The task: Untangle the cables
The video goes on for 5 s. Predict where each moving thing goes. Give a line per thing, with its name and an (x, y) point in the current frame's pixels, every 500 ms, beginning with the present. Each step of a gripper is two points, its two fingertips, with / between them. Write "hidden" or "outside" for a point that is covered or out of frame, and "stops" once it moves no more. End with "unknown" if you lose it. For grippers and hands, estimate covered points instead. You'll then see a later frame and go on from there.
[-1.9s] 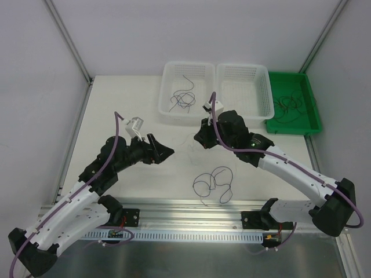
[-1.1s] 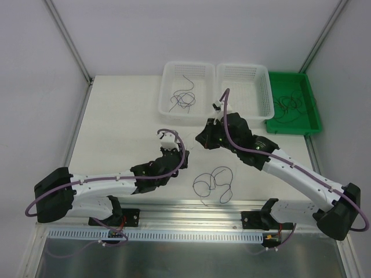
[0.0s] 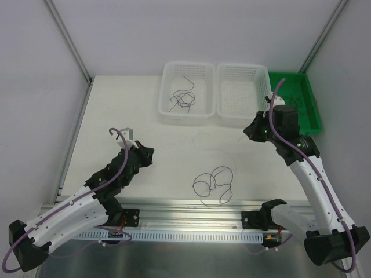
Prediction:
thin white cable: (241, 139) (201, 144) (180, 144) (179, 143) (185, 140) (201, 134) (219, 123) (253, 93) (243, 94) (239, 94) (239, 94)
robot's left gripper: (150, 148)/(150, 148) (160, 139)/(160, 139) (172, 135)/(172, 135) (175, 135)/(176, 135) (176, 132)/(176, 132) (168, 131)/(177, 132) (155, 136)/(173, 138) (156, 162)/(174, 163) (164, 168)/(181, 170) (178, 176)/(196, 181) (197, 177)/(211, 182)
robot's right gripper: (247, 130)/(247, 130) (220, 136)/(222, 136) (190, 153)/(201, 140) (173, 157)/(182, 142) (169, 158)/(171, 153) (178, 151)/(178, 151) (224, 100)/(224, 100) (256, 63)/(256, 63) (237, 89)/(251, 91) (237, 112)/(255, 115) (229, 159)/(245, 159)

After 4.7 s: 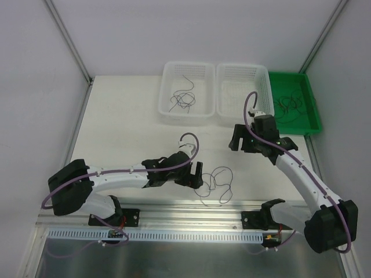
dark purple cable: (214, 184) (214, 184) (210, 183) (202, 183) (196, 183) (193, 181) (197, 172) (227, 168) (238, 168) stops
thin white cable: (213, 164) (213, 164) (212, 165) (208, 165) (206, 166) (205, 166) (212, 163) (240, 155) (248, 153) stops
robot's left gripper: (186, 177)/(203, 183) (199, 177)/(211, 182) (198, 175)/(202, 177) (181, 175)/(182, 175) (174, 177)/(175, 177) (166, 176)/(167, 176) (153, 176)/(153, 176) (144, 171)/(144, 171) (162, 166)/(180, 165) (208, 168)/(221, 165) (220, 171)/(220, 171)
robot's right gripper: (230, 145)/(247, 146) (228, 165)/(243, 164) (223, 169)/(237, 167) (219, 174)/(232, 172) (220, 176)/(231, 174) (227, 173)/(227, 173) (235, 163)/(235, 163) (264, 136)/(264, 136) (248, 145)/(253, 146) (239, 153)/(256, 156) (238, 155)/(255, 158)

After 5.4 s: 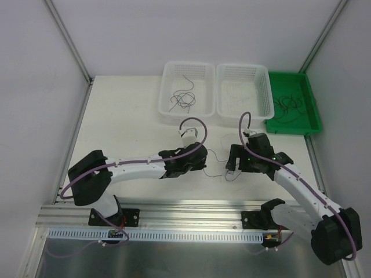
dark purple cable: (225, 164) (211, 158) (194, 150) (182, 152) (178, 164) (177, 163) (175, 155) (177, 147) (186, 148) (193, 148) (187, 158)
thin white cable: (240, 152) (230, 154) (228, 153) (226, 153) (221, 156) (217, 154) (224, 149) (246, 148) (257, 147) (246, 138) (233, 147)
robot's left gripper: (204, 161)/(205, 161) (190, 153)/(190, 153) (146, 133)/(147, 133) (140, 139)/(141, 139) (146, 150)/(147, 150) (145, 151)/(146, 150) (133, 150)/(134, 150) (102, 146)/(103, 146) (94, 152)/(94, 152) (130, 157)/(136, 157) (170, 152)/(183, 159)
robot's right gripper: (227, 166)/(243, 168) (221, 173)/(224, 172) (229, 160)/(229, 160) (227, 154)/(238, 153) (208, 167)/(218, 163) (190, 173)/(196, 170) (203, 166)/(203, 166) (257, 143)/(257, 143) (267, 134)/(267, 134) (239, 123)/(239, 123) (214, 146)/(214, 146)

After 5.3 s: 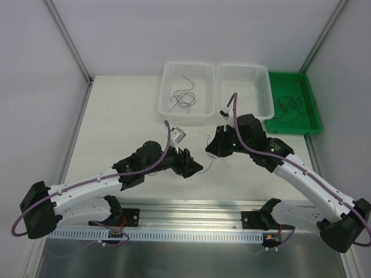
dark purple cable: (183, 164) (180, 163) (177, 163) (176, 164) (175, 166) (175, 165) (175, 165) (175, 165) (174, 165) (173, 166) (170, 166)
thin white cable: (223, 153) (221, 151) (219, 149) (217, 147) (216, 146) (215, 145) (214, 145) (214, 145) (214, 146) (210, 152) (208, 155)
robot's left gripper: (193, 158)/(202, 166) (208, 164)/(212, 168) (206, 167)/(206, 168) (207, 170)/(207, 170) (206, 172)/(207, 172) (206, 171)/(206, 171) (206, 171)/(206, 171) (206, 171)/(206, 171) (194, 168)/(194, 168) (181, 167)/(181, 167) (182, 169)/(183, 169)
robot's right gripper: (207, 148)/(207, 148) (204, 148)/(204, 148) (206, 154)/(215, 151) (208, 164)/(213, 160) (205, 161)/(207, 159) (208, 165)/(210, 164) (203, 163)/(206, 160) (202, 163)/(203, 162) (208, 159)/(208, 159) (208, 164)/(208, 164) (210, 156)/(219, 150)

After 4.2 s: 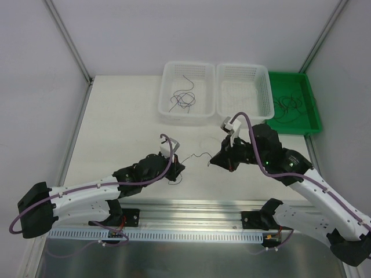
dark purple cable: (174, 166) (172, 166) (169, 166) (168, 166) (168, 166) (168, 165) (170, 165) (168, 165) (152, 163) (149, 163) (148, 163)
thin white cable: (212, 150) (209, 153) (207, 157) (205, 160) (205, 163) (206, 164) (208, 163) (217, 159) (233, 150) (226, 166) (217, 173)
robot's left gripper: (184, 166)/(185, 166) (181, 168)/(181, 168) (183, 169)/(184, 170) (186, 170)/(186, 170) (187, 170)/(188, 170) (187, 170)/(188, 170) (185, 175)/(188, 177) (178, 170)/(178, 170) (149, 166)/(149, 166) (147, 167)/(152, 166) (141, 162)/(160, 156)
robot's right gripper: (211, 161)/(211, 161) (212, 157)/(213, 157) (205, 165)/(212, 159) (195, 171)/(201, 164) (188, 165)/(193, 160) (192, 159)/(192, 159) (200, 156)/(200, 156) (226, 141)/(226, 141) (258, 130)/(258, 130) (224, 156)/(224, 156) (212, 166)/(212, 166)

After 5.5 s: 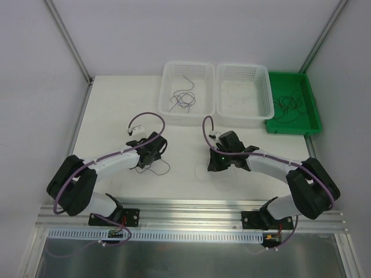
dark purple cable: (150, 164) (147, 168) (154, 135) (169, 92) (181, 97) (187, 99) stops
robot's left gripper: (133, 162)/(151, 156) (145, 157)/(145, 156) (153, 133)/(154, 133) (177, 61)/(178, 61) (180, 79)/(192, 81) (174, 88)/(193, 91) (177, 138)/(193, 145) (178, 156)/(189, 168) (191, 161)/(196, 167) (196, 167)/(196, 167) (201, 171)/(201, 172)

